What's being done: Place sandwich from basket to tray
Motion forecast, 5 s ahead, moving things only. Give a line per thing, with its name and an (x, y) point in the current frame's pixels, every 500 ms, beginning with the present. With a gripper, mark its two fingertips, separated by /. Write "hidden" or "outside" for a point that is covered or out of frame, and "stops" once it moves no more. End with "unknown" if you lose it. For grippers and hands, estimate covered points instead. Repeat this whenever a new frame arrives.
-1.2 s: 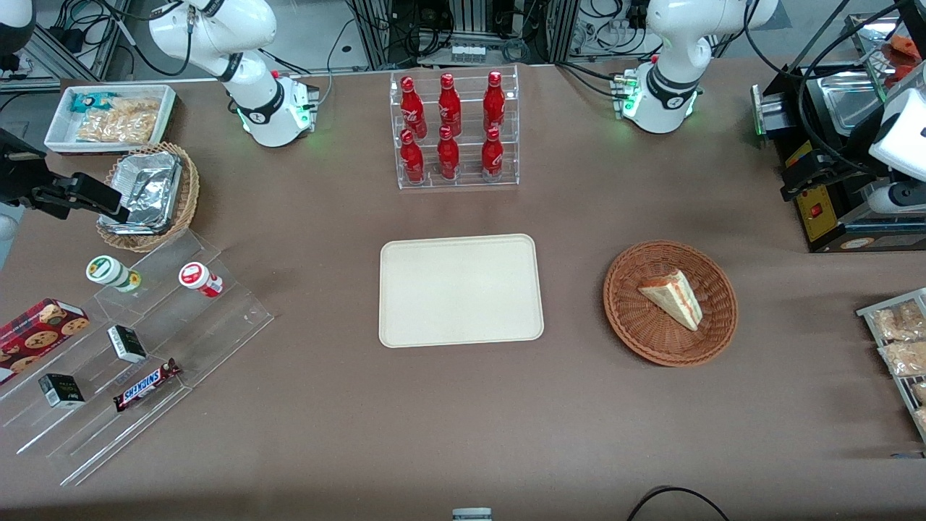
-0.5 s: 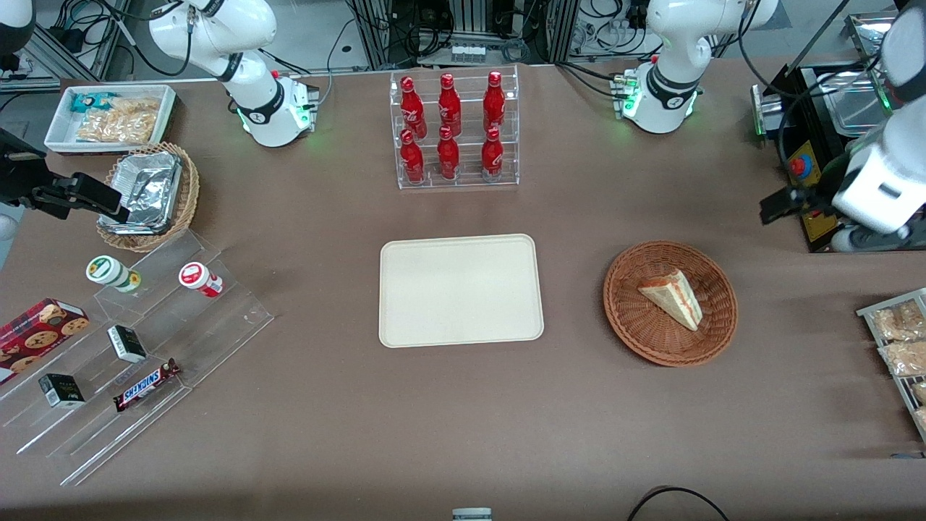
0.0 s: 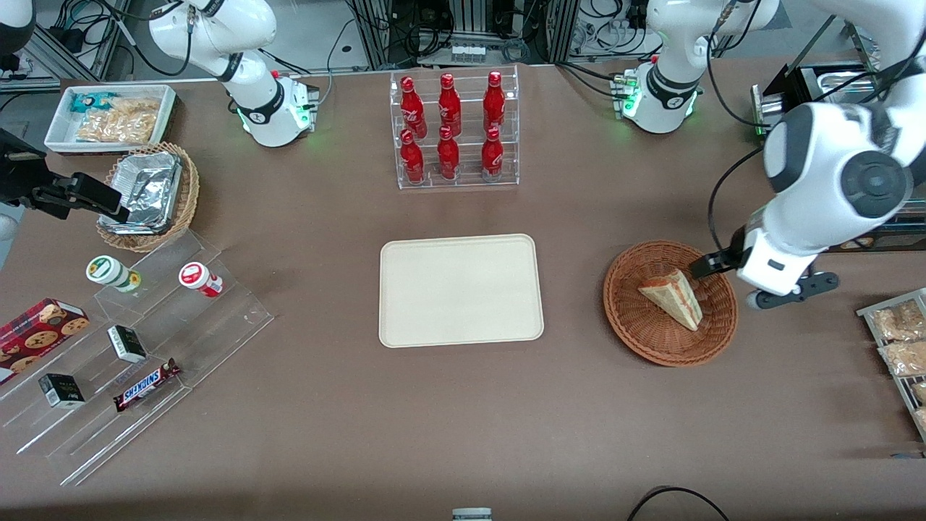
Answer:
triangular sandwich: (673, 298) (673, 298) (673, 298) (673, 298) (677, 297) (658, 293) (571, 288) (499, 285) (473, 287) (462, 286) (459, 285)
gripper: (699, 273)/(743, 260) (679, 292)/(709, 266) (672, 293)/(698, 265) (664, 302)/(689, 276) (666, 298)/(678, 285) (673, 279)/(682, 272) (567, 257)/(574, 254) (486, 266)/(493, 265) (464, 273)/(470, 272) (452, 270)/(465, 269) (438, 275)/(478, 271)

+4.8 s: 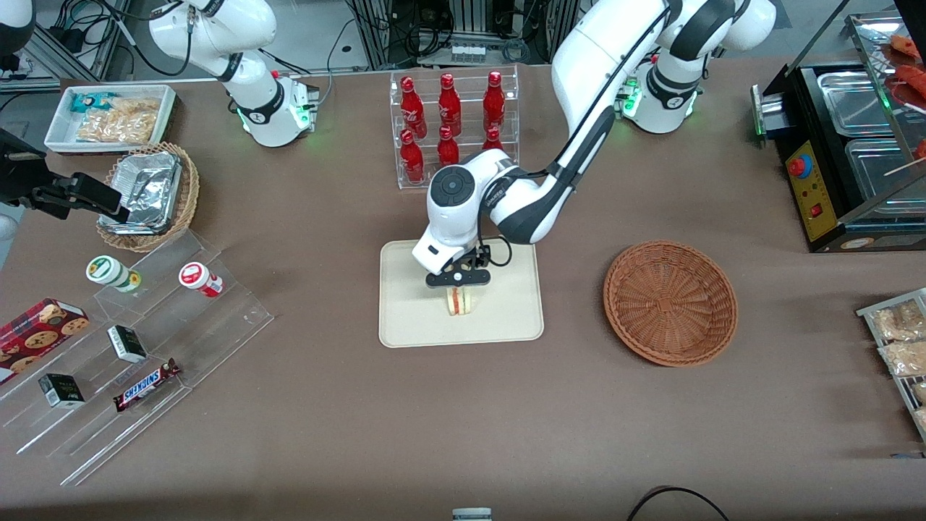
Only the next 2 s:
gripper: (443, 272)/(470, 270) (468, 277)/(510, 269) (604, 253)/(649, 228) (717, 201)/(772, 183) (763, 189)/(822, 181)

